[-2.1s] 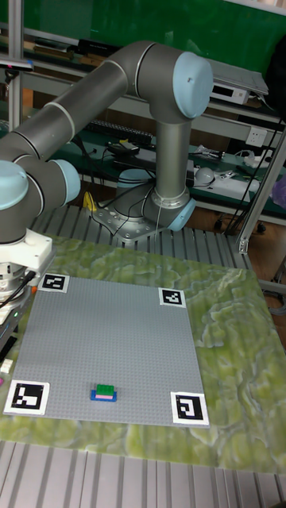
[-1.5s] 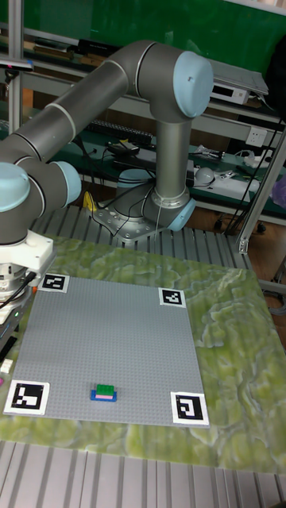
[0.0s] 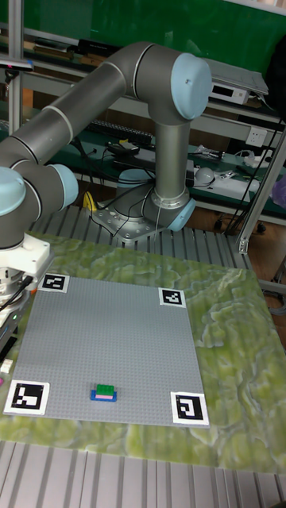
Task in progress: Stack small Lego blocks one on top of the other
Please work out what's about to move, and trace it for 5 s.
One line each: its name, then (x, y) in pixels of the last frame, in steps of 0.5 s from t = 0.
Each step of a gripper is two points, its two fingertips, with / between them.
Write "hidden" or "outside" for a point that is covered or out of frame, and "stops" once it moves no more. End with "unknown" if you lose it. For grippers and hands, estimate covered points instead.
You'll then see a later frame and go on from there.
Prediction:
black Lego plate: (6, 349) (6, 349) (6, 349) (6, 348) (5, 348) (5, 348) (4, 347) (4, 346) (6, 342) (19, 339) (32, 340)
parallel robot gripper: (0, 360)/(12, 338) (0, 360)/(12, 338) (0, 360)/(12, 338) (0, 360)/(12, 338) (0, 359)/(12, 338) (0, 359)/(13, 337) (0, 358)/(13, 337) (0, 358)/(13, 336) (0, 353)/(18, 333) (5, 348)/(33, 332) (14, 347)/(48, 336)

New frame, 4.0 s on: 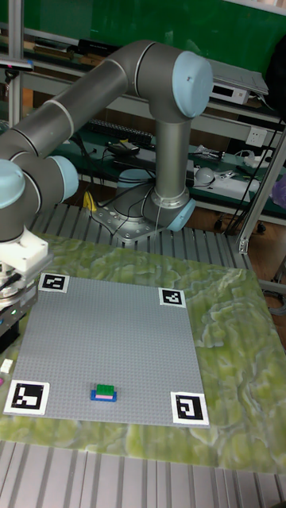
black Lego plate: (6, 342) (19, 339) (32, 340) (32, 341) (23, 341) (15, 342) (12, 342) (14, 342) (18, 342) (23, 344) (29, 346)
parallel robot gripper: (0, 353)/(18, 333) (5, 348)/(33, 332) (14, 347)/(48, 336) (13, 346)/(49, 340) (4, 344)/(41, 341) (0, 343)/(34, 343) (0, 343)/(31, 345) (0, 342)/(33, 344) (2, 342)/(37, 345) (6, 345)/(42, 347) (10, 347)/(48, 349)

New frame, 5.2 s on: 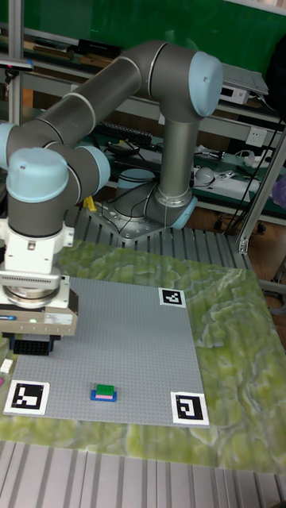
black Lego plate: (31, 347) (49, 358) (67, 369) (82, 376) (96, 381) (107, 385) (112, 386) (108, 387) (106, 387) stops
parallel robot gripper: (12, 348)/(50, 350) (30, 359)/(68, 360) (47, 369)/(86, 371) (62, 377)/(102, 379) (76, 381)/(115, 384) (88, 385)/(127, 388) (92, 386)/(131, 389) (89, 387)/(127, 389) (87, 387)/(125, 390) stops

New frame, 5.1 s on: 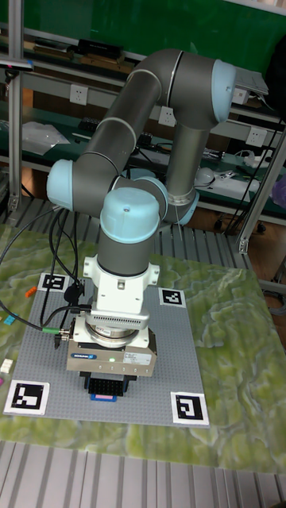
black Lego plate: (105, 387) (105, 387) (105, 387) (108, 385) (111, 386) (113, 388) (110, 387) (108, 387) stops
parallel robot gripper: (87, 387)/(125, 390) (86, 387)/(124, 390) (86, 387)/(124, 390) (89, 386)/(127, 387) (95, 392)/(127, 383) (100, 398)/(123, 379) (105, 399)/(116, 376) (107, 400)/(110, 375) stops

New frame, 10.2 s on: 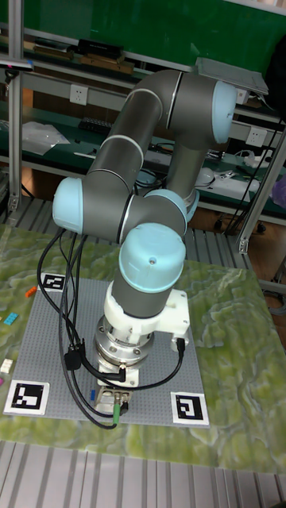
black Lego plate: (106, 389) (106, 389) (107, 389) (106, 390) (106, 390) (104, 391) (101, 391) (97, 391) (90, 391) (88, 391) (87, 392)
parallel robot gripper: (104, 402)/(108, 377) (105, 402)/(108, 377) (105, 402)/(108, 378) (104, 403)/(108, 378) (104, 403)/(107, 378) (104, 405)/(108, 376) (104, 408)/(110, 374) (105, 410)/(111, 372) (106, 408)/(113, 370) (97, 405)/(104, 367) (84, 401)/(93, 364)

